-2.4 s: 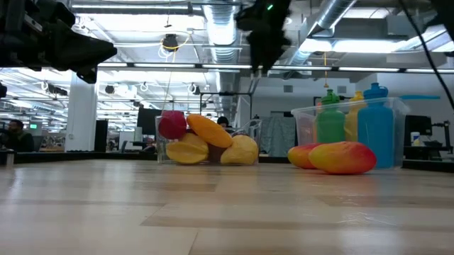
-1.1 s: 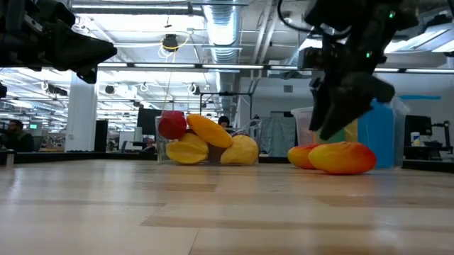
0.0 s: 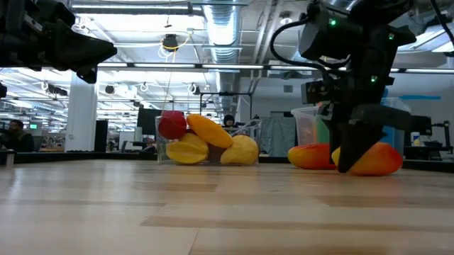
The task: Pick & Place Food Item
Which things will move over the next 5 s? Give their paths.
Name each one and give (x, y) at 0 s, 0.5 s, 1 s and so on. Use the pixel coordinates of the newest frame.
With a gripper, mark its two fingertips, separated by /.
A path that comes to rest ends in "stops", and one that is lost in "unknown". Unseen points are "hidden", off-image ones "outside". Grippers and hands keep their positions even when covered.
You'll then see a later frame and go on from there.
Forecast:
red-yellow mango: (367, 159) hidden hidden hidden hidden (216, 16) (228, 67) (221, 98) (210, 116) (212, 122) (214, 126)
robot's left gripper: (115, 50)/(113, 47) (115, 49)/(113, 46) (115, 39)/(112, 36) stops
robot's right gripper: (340, 172)/(333, 167) (258, 10)/(252, 22) outside outside outside outside (213, 51)/(221, 52) (193, 94)/(199, 90) (187, 113)/(192, 109) (189, 120)/(195, 117) (187, 122)/(196, 118)

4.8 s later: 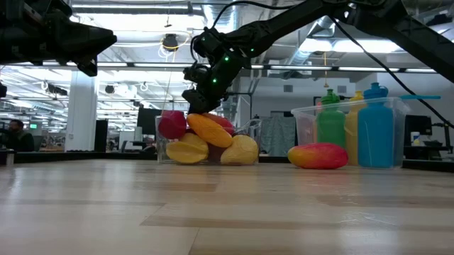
robot's right gripper: (188, 121)/(195, 118) (185, 102)/(194, 99) (226, 50)/(226, 58) (235, 83)/(239, 84) (215, 113)/(223, 111) (218, 122)/(225, 120) (217, 115)/(223, 112) (270, 63)/(272, 67) (312, 88)/(309, 89) (315, 145)/(304, 136) (320, 172)/(311, 163)

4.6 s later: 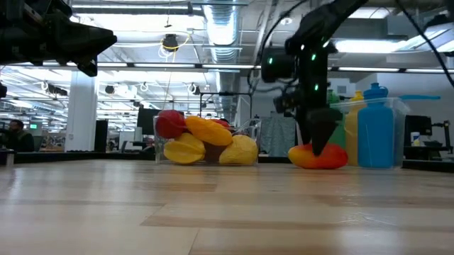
red-yellow mango: (318, 156) (318, 156) (309, 118) hidden hidden hidden hidden hidden (223, 32) (234, 91) (236, 110)
robot's right gripper: (316, 155)/(305, 146) (318, 169)/(309, 162) (292, 101)/(287, 105) outside outside outside outside outside (218, 35)/(231, 39) (220, 94)/(231, 93) (224, 114)/(234, 111)

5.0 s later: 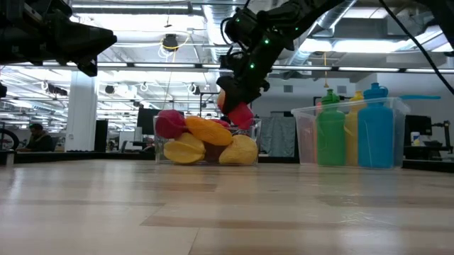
red-yellow mango: (236, 110) (238, 115) (238, 118) (234, 125) stops
robot's right gripper: (224, 114)/(234, 111) (225, 119)/(236, 114) (227, 122)/(237, 116) (223, 113)/(235, 106) outside outside (368, 8)/(368, 8) outside (387, 12)/(387, 12) (359, 63)/(359, 63) (359, 65)/(359, 65)

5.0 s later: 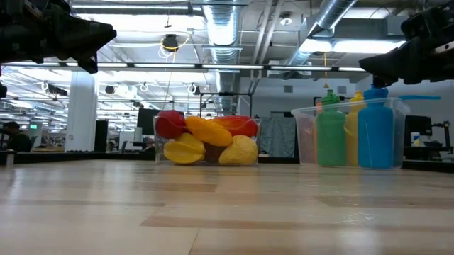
robot's left gripper: (114, 32)/(112, 29) (114, 32)/(112, 29) (115, 51)/(113, 48) stops

